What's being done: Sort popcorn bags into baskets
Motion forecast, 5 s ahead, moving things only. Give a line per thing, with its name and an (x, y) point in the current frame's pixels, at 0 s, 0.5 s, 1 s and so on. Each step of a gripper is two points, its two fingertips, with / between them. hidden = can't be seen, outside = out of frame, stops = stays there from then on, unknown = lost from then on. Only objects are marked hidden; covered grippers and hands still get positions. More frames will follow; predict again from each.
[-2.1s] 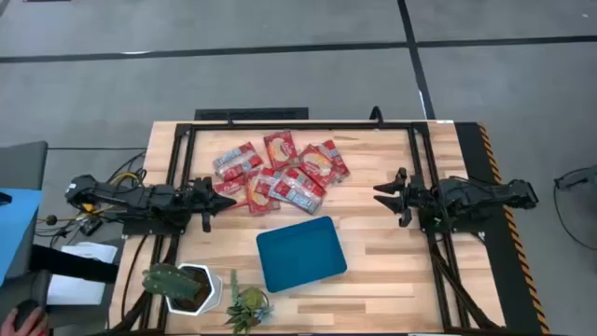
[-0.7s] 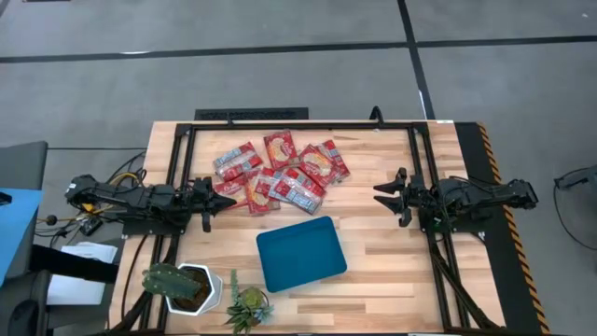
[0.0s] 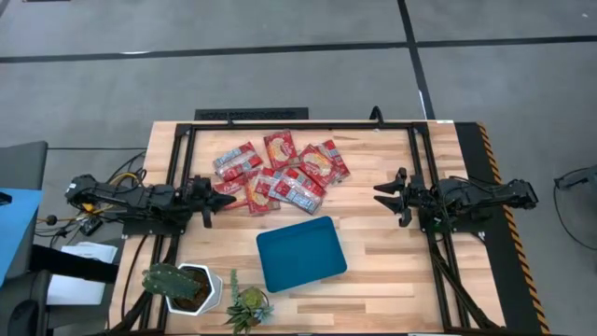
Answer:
red popcorn bag, label side up: (237, 161) (237, 161) (237, 161) (237, 161) (237, 161) (237, 161) (237, 161) (239, 160) (241, 158) (250, 165) (273, 180)
robot's left gripper: (236, 199)/(236, 199) (235, 191)/(235, 191) (232, 182)/(232, 182) (228, 174)/(228, 174) (206, 151)/(205, 156) (233, 142)/(243, 155) (237, 143)/(246, 153) (235, 155)/(242, 165) (238, 168)/(240, 170) (243, 160)/(243, 160) (265, 161)/(265, 161)
robot's right gripper: (374, 197)/(373, 187) (374, 188)/(375, 178) (377, 180)/(377, 174) (378, 176)/(378, 171) (380, 171)/(381, 166) stops

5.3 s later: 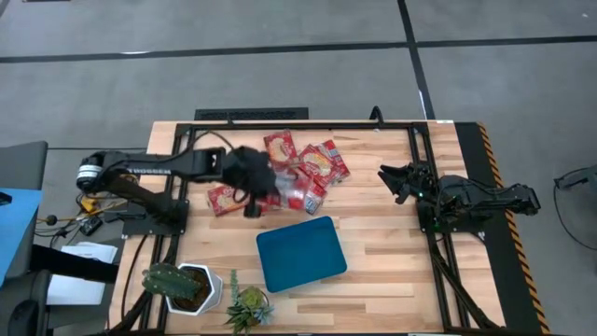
red popcorn bag, label side up: (286, 189) (288, 237) (287, 255) (283, 263) stops
robot's left gripper: (280, 192)/(280, 192) (279, 232)/(279, 232) (284, 254)/(284, 254) (276, 256)/(276, 256) (277, 257)/(275, 258) (288, 216)/(285, 222) (250, 190)/(251, 205) (236, 189)/(241, 208) (229, 196)/(235, 212) (232, 202)/(233, 205) (232, 200)/(232, 201)

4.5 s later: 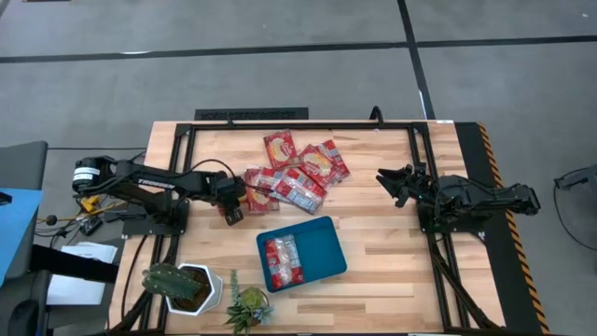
red popcorn bag, logo side up: (234, 196) (233, 192) (252, 188) (295, 213) (315, 237) (318, 248) (316, 249) stops
robot's left gripper: (232, 202)/(233, 205) (232, 200)/(232, 201) (259, 190)/(259, 190) (290, 209)/(289, 209) (308, 232)/(308, 232) (305, 241)/(305, 241) (308, 243)/(308, 243) (311, 245)/(310, 245) (312, 245)/(310, 245) (320, 238)/(311, 241) (310, 173)/(307, 184)

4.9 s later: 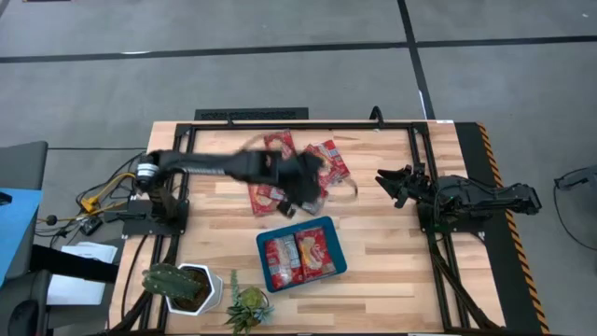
red popcorn bag, label side up: (281, 187) (281, 187) (281, 187) (279, 187) (275, 187) (271, 189) (269, 190) stops
red popcorn bag, logo side up: (264, 192) (264, 192) (264, 192) (262, 192) (260, 191) (256, 191) stops
robot's left gripper: (320, 183)/(315, 193) (303, 177)/(299, 187) (305, 186)/(301, 196) (301, 188)/(297, 199) (291, 195)/(291, 195) (299, 196)/(299, 196) (307, 195)/(306, 199) (309, 185)/(304, 202) (301, 188)/(298, 201) (298, 195)/(298, 195) (298, 193)/(298, 193)

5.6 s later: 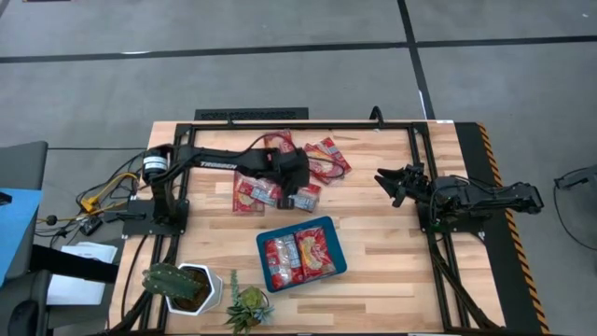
red popcorn bag, label side up: (296, 193) (296, 193) (296, 193) (295, 192) (297, 194) (308, 219) (315, 238) (319, 248) stops
robot's left gripper: (301, 185)/(301, 188) (303, 172)/(300, 188) (294, 179)/(292, 192) (294, 182)/(294, 183) (302, 177)/(302, 177) (319, 203)/(319, 203) (326, 224)/(326, 224) (331, 235)/(331, 235) (332, 235)/(332, 235) (330, 238)/(330, 238) (331, 241)/(331, 241)

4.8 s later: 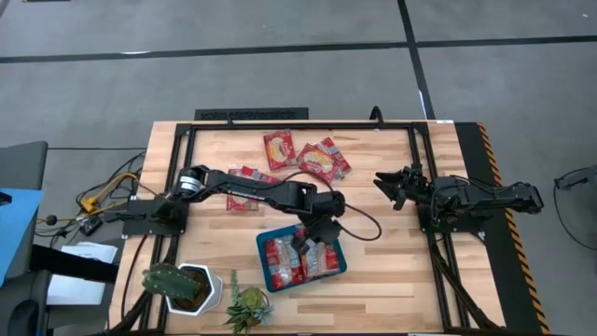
red popcorn bag, logo side up: (318, 164) (318, 164) (318, 164) (318, 164) (318, 164) (318, 164) (318, 164) (318, 164) (313, 168) (304, 175) (298, 179)
red popcorn bag, label side up: (330, 160) (330, 160) (330, 160) (330, 160) (330, 160) (330, 160) (330, 160) (330, 160) (326, 164) (318, 171) (313, 175)
robot's left gripper: (330, 241)/(330, 241) (330, 242)/(329, 242) (333, 233)/(328, 240) (336, 160)/(333, 171) (325, 139)/(323, 149) (320, 141)/(318, 150) (319, 148)/(318, 157) (320, 115)/(322, 126) (291, 107)/(294, 116) (279, 117)/(281, 125) (282, 139)/(284, 145)
robot's right gripper: (374, 180)/(376, 173) (374, 180)/(376, 173) (374, 180)/(376, 173) (374, 180)/(376, 173) (374, 180)/(376, 173) (374, 180)/(376, 173) (374, 179)/(376, 172) (370, 164)/(375, 160) (360, 146)/(361, 146) (334, 160)/(335, 159) (316, 179)/(316, 178)

